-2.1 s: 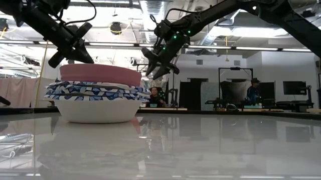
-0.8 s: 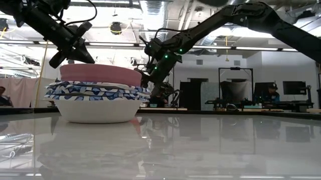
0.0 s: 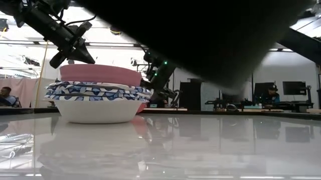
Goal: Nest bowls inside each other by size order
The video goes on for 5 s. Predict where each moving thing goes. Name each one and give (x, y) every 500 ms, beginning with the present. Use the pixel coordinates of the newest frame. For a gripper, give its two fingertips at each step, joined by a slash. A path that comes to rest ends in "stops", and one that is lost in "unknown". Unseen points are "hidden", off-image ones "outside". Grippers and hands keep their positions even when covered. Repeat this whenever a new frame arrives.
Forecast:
red bowl: (130, 102) (134, 101) (139, 81) (147, 60) (155, 53) (145, 31) (146, 38) (147, 23) (148, 20) (149, 29) (150, 38)
robot's left gripper: (94, 62)/(94, 62) (94, 62)/(94, 62) (94, 62)/(94, 62) (95, 61)/(95, 61) (95, 55)/(95, 55) (95, 54)/(95, 54) (96, 52)/(96, 52) (97, 50)/(97, 50) (99, 42)/(99, 42) stops
robot's right gripper: (140, 102)/(146, 104) (144, 103)/(145, 103) (149, 83)/(149, 83) (147, 67)/(147, 67) (172, 64)/(172, 64) (144, 41)/(144, 41) (168, 50)/(169, 50) (135, 23)/(136, 23) (169, 45)/(169, 45) (125, 12)/(125, 12) (175, 39)/(175, 39)

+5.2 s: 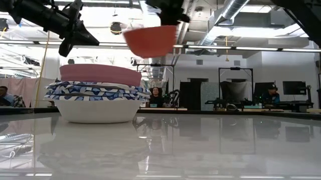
red bowl: (150, 42) (153, 42) (155, 43) (159, 37) (163, 30) (159, 30) (153, 33) (148, 35) hidden hidden hidden
robot's left gripper: (99, 43)/(99, 43) (99, 42)/(99, 42) (100, 41)/(100, 40) (99, 41)/(99, 41) (100, 40)/(100, 40) (99, 40)/(100, 40) (99, 42)/(99, 42) (99, 42)/(99, 42) (101, 38)/(101, 38) (100, 39)/(100, 39) (101, 35)/(101, 35)
robot's right gripper: (161, 41)/(161, 41) (125, 4)/(125, 4) (172, 40)/(172, 40) (119, 3)/(119, 3) (163, 27)/(163, 27) (132, 11)/(132, 11) (144, 5)/(144, 6) (140, 21)/(140, 21) (157, 11)/(157, 12) (143, 24)/(143, 24) outside

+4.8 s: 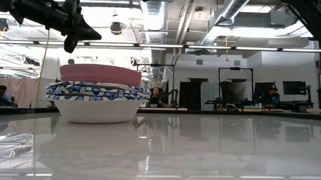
red bowl: hidden (159, 39) (129, 0) (143, 17) (158, 35) (151, 28) (127, 4) (124, 6) (148, 29) (140, 16) (136, 21)
robot's left gripper: (101, 37)/(101, 37) (101, 36)/(101, 36) (102, 32)/(102, 32) (102, 32)/(102, 32) (102, 33)/(102, 33) (102, 33)/(102, 33) (102, 34)/(102, 34) (102, 33)/(102, 33) (103, 30)/(103, 30) (103, 31)/(103, 31) (104, 13)/(104, 13)
robot's right gripper: outside (164, 35)/(164, 35) outside (160, 32)/(160, 32) outside (151, 35)/(151, 35) (133, 4)/(133, 5) (139, 27)/(139, 27) (144, 14)/(144, 14) (133, 20)/(133, 20) (150, 19)/(150, 19)

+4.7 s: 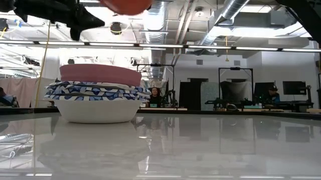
red bowl: (126, 0) (142, 35) (146, 22) (133, 22) (126, 35) (128, 39) (130, 43) (126, 58) (104, 59) (105, 64) (114, 67)
pink bowl: (100, 82) (100, 82) (100, 82) (100, 82) (101, 83) (101, 83) (102, 83) (100, 83) (96, 84) (103, 84) (113, 85)
stack of blue-patterned paper bowls: (98, 102) (98, 102) (98, 102) (98, 102) (98, 102) (98, 102) (98, 102) (100, 102) (101, 101) (106, 102) (115, 102)
robot's left gripper: (104, 23)/(104, 23) (101, 31)/(101, 31) (95, 41)/(95, 41) (101, 13)/(101, 13) (104, 22)/(104, 22) (97, 42)/(97, 42) (105, 7)/(105, 7) (90, 53)/(90, 53) (95, 48)/(95, 48) (96, 47)/(96, 47) (95, 51)/(95, 51)
robot's right gripper: outside (171, 48)/(171, 48) (120, 10)/(120, 10) (150, 44)/(150, 44) (119, 6)/(119, 7) (139, 41)/(139, 41) (108, 23)/(108, 23) (126, 69)/(126, 69) (103, 56)/(103, 56) (103, 78)/(103, 78) (121, 80)/(121, 80)

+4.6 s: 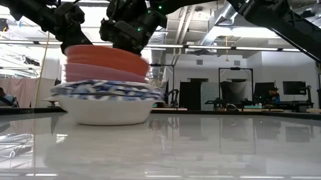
red bowl: (106, 65) (115, 67) (124, 70) (133, 73) (133, 81) stops
pink bowl: (105, 84) (115, 85) (124, 87) (133, 88) stops
stack of blue-patterned paper bowls: (108, 102) (116, 102) (125, 103) (133, 103) stops
robot's left gripper: (95, 48)/(95, 48) (95, 52)/(95, 52) (97, 50)/(97, 50) (99, 45)/(99, 44) (99, 36)/(100, 33) (92, 62)/(94, 61) (94, 73)/(96, 73) (83, 91)/(86, 93) (79, 105)/(80, 106) (102, 68)/(102, 69) (92, 88)/(92, 90)
robot's right gripper: (108, 80)/(108, 80) (122, 81)/(122, 81) (123, 82)/(123, 83) (130, 76)/(130, 81) (130, 58)/(130, 64) (139, 15)/(139, 23) outside outside outside outside outside

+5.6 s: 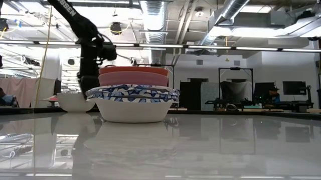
small white bowl: (76, 102) (75, 102) (101, 57) (105, 52) (110, 47) (118, 36) (127, 34) (131, 37) (135, 37) (138, 29) (142, 22)
robot's left gripper: (86, 95)/(87, 98) (79, 104)/(80, 104) (108, 55)/(108, 55) outside (98, 30)/(98, 30) (106, 43)/(106, 43) (113, 45)/(113, 45) (114, 44)/(114, 44) (118, 42)/(118, 42) (126, 30)/(119, 36) (119, 2)/(111, 5)
robot's right gripper: outside outside outside (170, 18)/(170, 26) (147, 3)/(147, 12) (145, 9)/(148, 16) (140, 17)/(147, 24) (143, 36)/(148, 39) (149, 40)/(150, 40) (151, 39)/(151, 39) (147, 35)/(147, 35)

